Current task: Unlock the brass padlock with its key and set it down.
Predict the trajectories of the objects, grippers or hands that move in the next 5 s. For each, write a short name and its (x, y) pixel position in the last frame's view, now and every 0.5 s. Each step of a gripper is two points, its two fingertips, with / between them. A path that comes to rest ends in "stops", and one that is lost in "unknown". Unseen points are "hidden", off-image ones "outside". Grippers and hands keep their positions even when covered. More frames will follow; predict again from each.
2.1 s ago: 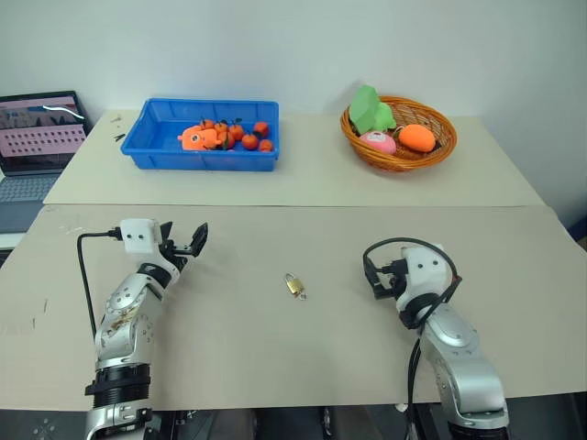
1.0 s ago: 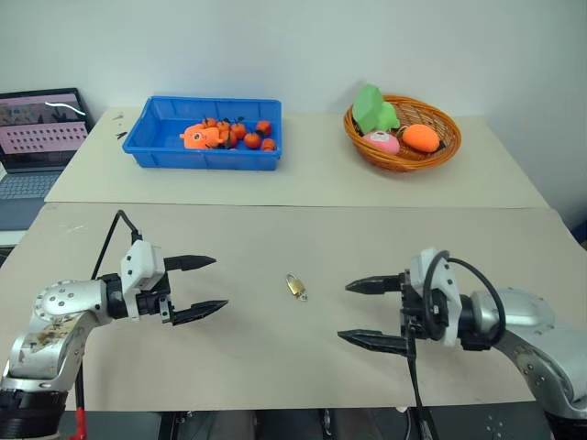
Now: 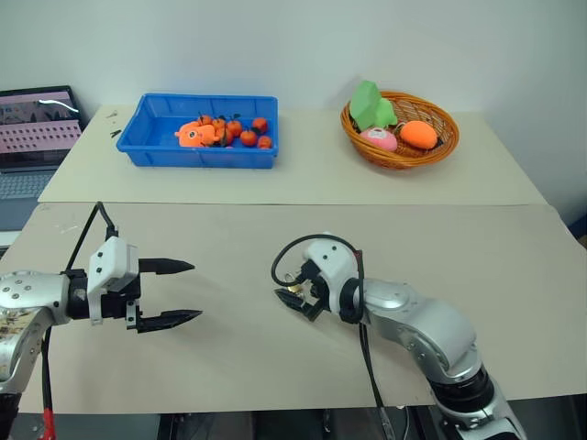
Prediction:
brass padlock: (294, 285) (294, 285) (294, 285) (291, 277) (275, 265) (230, 299) (227, 297) (227, 297) (229, 296) (233, 293) (237, 291)
small silver key: (302, 296) (302, 296) (302, 296) hidden hidden hidden (243, 295) (243, 295) (244, 295) (248, 292) (251, 291)
left gripper: (194, 267)/(203, 312) (194, 261)/(201, 307) (194, 253)/(201, 298) (194, 250)/(201, 294) (198, 244)/(208, 287) (200, 244)/(212, 285) (203, 248)/(215, 289) (218, 261)/(224, 302) (234, 278)/(235, 312) (241, 287)/(241, 299) (243, 285)/(245, 298)
right gripper: (304, 273)/(274, 291) (303, 280)/(278, 294) (302, 282)/(283, 294) (298, 277)/(286, 284) (281, 262)/(273, 272) (235, 292)/(232, 305) (242, 282)/(240, 309) (275, 257)/(267, 291) (312, 232)/(293, 262) (319, 228)/(298, 258) (325, 239)/(306, 271)

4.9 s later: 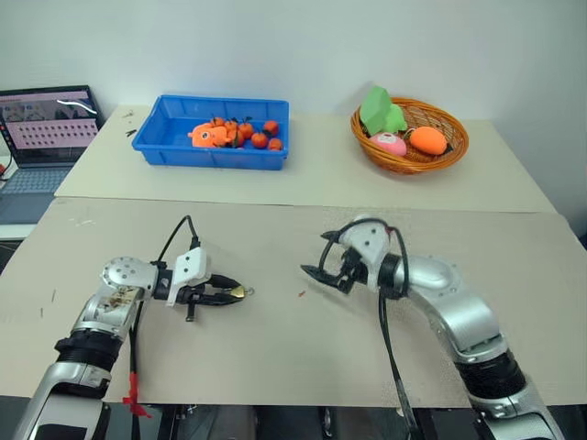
brass padlock: (235, 292) (240, 278) (245, 262) (249, 258) (247, 261) (246, 264) stops
small silver key: (249, 291) (256, 278) (262, 261) (265, 258) (265, 261) (263, 264) stops
left gripper: (242, 286)/(243, 298) (247, 272)/(249, 286) (253, 255)/(254, 271) (256, 251)/(258, 268) (255, 254)/(256, 271) (254, 256)/(255, 273) stops
right gripper: (320, 236)/(301, 267) (303, 244)/(294, 275) (276, 251)/(277, 279) (265, 254)/(272, 277) (266, 252)/(274, 274) (265, 256)/(270, 269) (264, 260)/(267, 265) (264, 261)/(266, 265) (264, 262)/(265, 265) (263, 263)/(264, 266) (262, 264)/(263, 272)

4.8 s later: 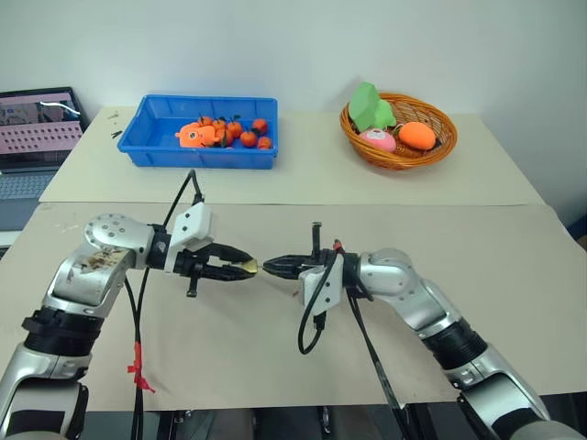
right gripper: (262, 265)/(262, 268) (262, 263)/(263, 279) (259, 248)/(260, 266) (255, 245)/(258, 260) (251, 251)/(255, 265) (252, 252)/(257, 266) (261, 246)/(266, 262) (264, 238)/(271, 262) (268, 230)/(276, 262) (244, 244)/(255, 271) (244, 248)/(252, 267)

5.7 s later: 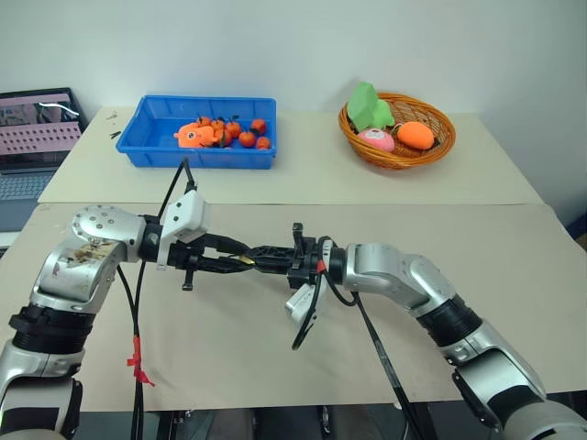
brass padlock: (241, 258) (241, 257) (265, 241) (262, 240) (263, 237) (260, 229) (258, 230) (259, 234) (281, 274) (289, 293) (291, 295)
left gripper: (250, 249)/(252, 267) (253, 237)/(254, 281) (231, 216)/(239, 236) (244, 226)/(245, 230) (255, 228)/(256, 231) (254, 228)/(254, 232) (251, 229)/(252, 233) (251, 231)/(252, 235) (251, 254)/(251, 258) (252, 266)/(252, 269) (249, 273)/(249, 277)
right gripper: (245, 253)/(249, 260) (242, 251)/(247, 259) (268, 236)/(271, 245) (265, 235)/(268, 244) (266, 232)/(268, 241) (263, 224)/(266, 234) (260, 226)/(263, 236) (262, 232)/(265, 241) (284, 272)/(286, 280) (290, 287)/(293, 301) (293, 285)/(297, 307)

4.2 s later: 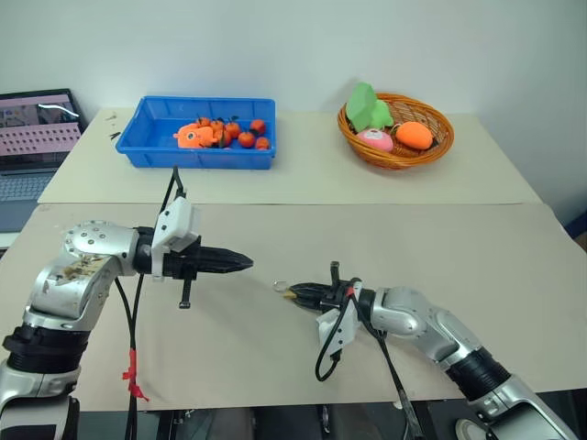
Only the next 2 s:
left gripper: (253, 261)/(253, 265) (251, 269)/(251, 273) (251, 276)/(251, 280) (224, 249)/(226, 252) (172, 213)/(176, 214)
right gripper: (289, 288)/(292, 297) (291, 286)/(295, 303) (297, 289)/(301, 314) (355, 282)/(350, 299) (429, 263)/(407, 266)

